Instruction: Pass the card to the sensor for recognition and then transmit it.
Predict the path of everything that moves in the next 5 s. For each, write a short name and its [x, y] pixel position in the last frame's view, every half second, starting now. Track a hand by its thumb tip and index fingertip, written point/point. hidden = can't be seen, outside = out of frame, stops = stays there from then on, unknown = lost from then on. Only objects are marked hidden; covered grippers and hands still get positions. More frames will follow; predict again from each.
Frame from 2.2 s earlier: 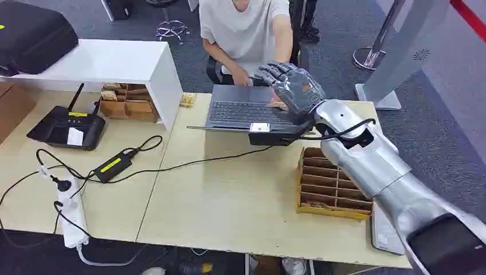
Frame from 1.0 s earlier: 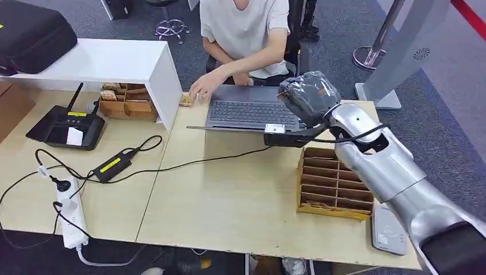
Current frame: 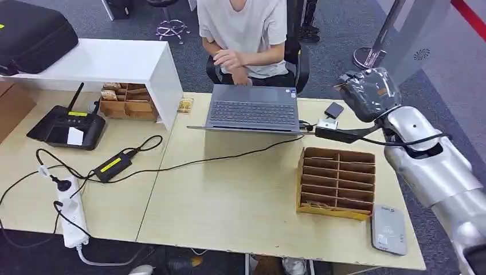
robot hand: [336, 89]/[336, 83] [385, 104]/[385, 98] [409, 121]/[410, 114] [416, 137]/[418, 130] [417, 153]/[418, 146] [402, 188]/[402, 181] [390, 216]/[388, 210] [387, 219]/[385, 212] [383, 220]/[381, 214] [376, 194]/[375, 187] [362, 142]/[359, 134]
human hand on the right: [222, 63]/[213, 58] [247, 78]/[242, 80] [257, 83]/[254, 88] [257, 81]/[253, 87] [256, 82]/[253, 87] [257, 82]/[254, 87] [258, 82]/[255, 87] [258, 82]/[255, 87] [258, 82]/[255, 87] [258, 82]/[255, 87] [267, 81]/[264, 87]

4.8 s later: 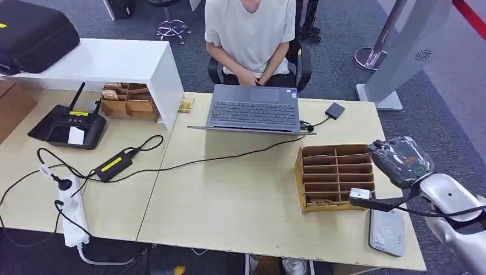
yellow printed card: hidden hidden hidden hidden hidden [209, 91] [185, 106] hidden [185, 106] stops
robot hand: [371, 155]/[369, 148] [347, 121]/[344, 114] [304, 87]/[301, 80] [271, 76]/[268, 67] [269, 81]/[266, 72] [270, 86]/[256, 62] [277, 93]/[263, 62] [293, 132]/[283, 91] [301, 148]/[291, 106] [301, 168]/[289, 125] [318, 177]/[305, 134]
human hand on the right: [258, 82]/[255, 87] [280, 79]/[276, 86] [288, 71]/[284, 80] [277, 67]/[276, 78] [271, 73]/[268, 82] [215, 90]/[210, 96] [185, 104]/[179, 111] [183, 103]/[178, 109] [194, 78]/[185, 78] [260, 81]/[264, 87] [259, 81]/[260, 87]

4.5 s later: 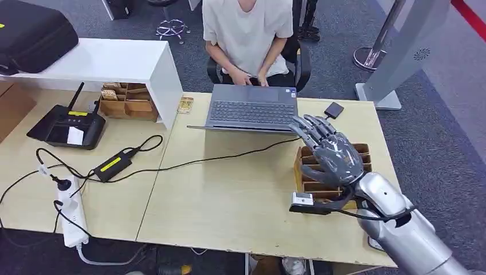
robot hand: [301, 168]/[289, 125] [318, 177]/[305, 134] [334, 185]/[321, 142] [353, 201]/[341, 156] [379, 226]/[364, 179] [354, 223]/[340, 181] [337, 219]/[324, 177] [336, 211]/[325, 171] [341, 206]/[332, 168] [358, 200]/[351, 162] [367, 198]/[360, 159]
human hand on the right: [260, 81]/[264, 87] [259, 81]/[260, 87] [258, 82]/[257, 88] stops

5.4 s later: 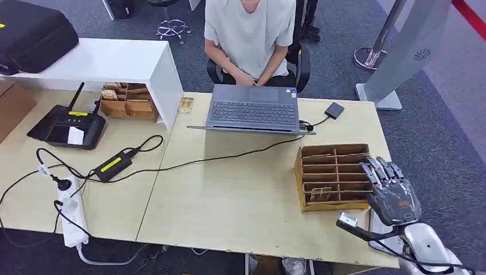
robot hand: [368, 197]/[361, 163] [371, 191]/[370, 180] [371, 192]/[369, 182] [369, 192]/[366, 181] [366, 192]/[363, 180] [365, 190]/[361, 178] [368, 189]/[366, 174] [365, 191]/[364, 167] [362, 192]/[362, 161] [359, 195]/[360, 158] [358, 201]/[356, 164]

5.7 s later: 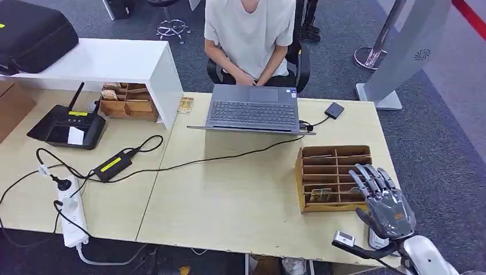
robot hand: [357, 210]/[351, 172] [355, 201]/[346, 162] [361, 189]/[349, 149] [365, 190]/[349, 150] [366, 195]/[348, 154] [358, 191]/[339, 151] [346, 179]/[329, 141] [343, 173]/[326, 135] [339, 168]/[323, 130] [338, 164]/[322, 127] [340, 164]/[324, 126]
human hand on the right: [257, 82]/[254, 87] [257, 82]/[254, 87] [257, 82]/[254, 87] [257, 82]/[254, 87] [258, 82]/[255, 87] [297, 86]/[294, 92] [356, 94]/[354, 101] [362, 98]/[362, 106] [368, 103]/[371, 111] [346, 100]/[349, 108] [281, 87]/[279, 93]

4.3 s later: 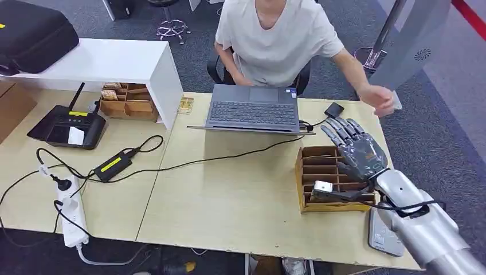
robot hand: [337, 164]/[321, 127] [339, 164]/[323, 126] [342, 164]/[326, 126] [351, 165]/[335, 127] [365, 170]/[350, 131] [367, 176]/[349, 137] [361, 169]/[344, 130] [353, 165]/[335, 127] [352, 168]/[331, 131] [355, 170]/[335, 131] [357, 171]/[338, 133]
human hand on the right: [372, 106]/[377, 114] [307, 93]/[307, 99] [254, 82]/[251, 87] stops

